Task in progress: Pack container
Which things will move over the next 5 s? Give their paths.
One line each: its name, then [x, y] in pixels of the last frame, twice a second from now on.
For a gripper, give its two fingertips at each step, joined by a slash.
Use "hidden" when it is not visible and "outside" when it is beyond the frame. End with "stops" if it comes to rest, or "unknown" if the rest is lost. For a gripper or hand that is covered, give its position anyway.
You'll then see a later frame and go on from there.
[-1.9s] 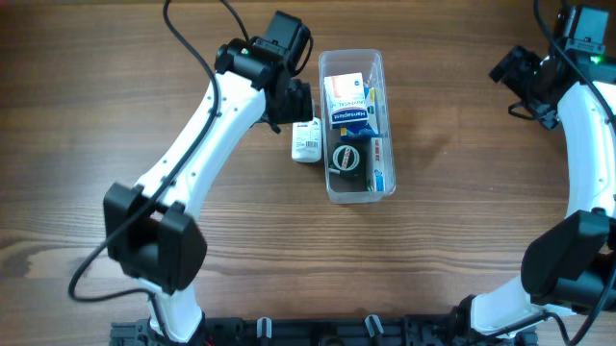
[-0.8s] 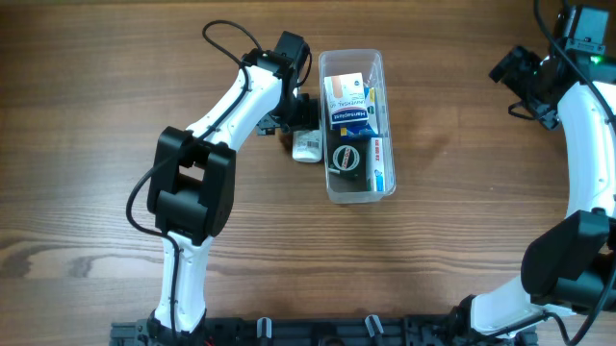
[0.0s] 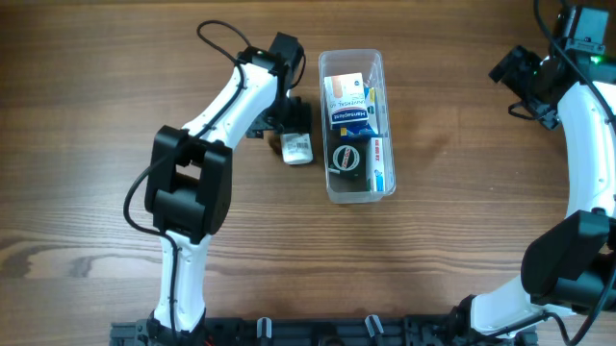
small white bottle with barcode label: [295, 137] [294, 138] [294, 138] [291, 139] [287, 138] [298, 138] [342, 150] [348, 162] [346, 167] stops
robot's left gripper: [266, 136]/[304, 134] [274, 143]/[314, 132] [272, 146]/[313, 138] [272, 150]/[311, 142] [277, 148]/[305, 142] [275, 127]/[305, 121] [361, 140]/[395, 140] [346, 156]/[378, 155] [339, 132]/[386, 133] [259, 187]/[320, 205] [240, 213]/[296, 241]

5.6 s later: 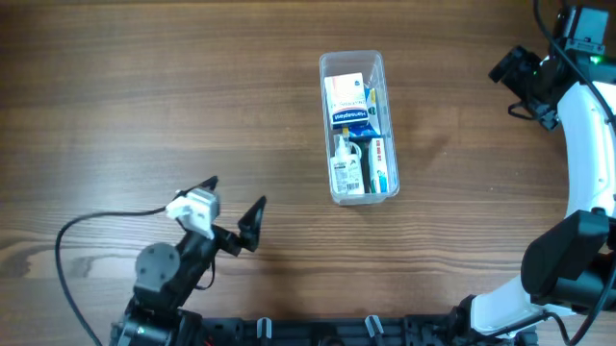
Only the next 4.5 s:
robot's left gripper: [216, 178]/[261, 196] [184, 179]/[233, 190] stops
robot's right gripper: [499, 74]/[537, 106] [499, 74]/[537, 107] [499, 74]/[537, 107] [500, 73]/[537, 106] [523, 121]/[570, 155] [463, 170]/[510, 175] [433, 180]/[483, 171] stops

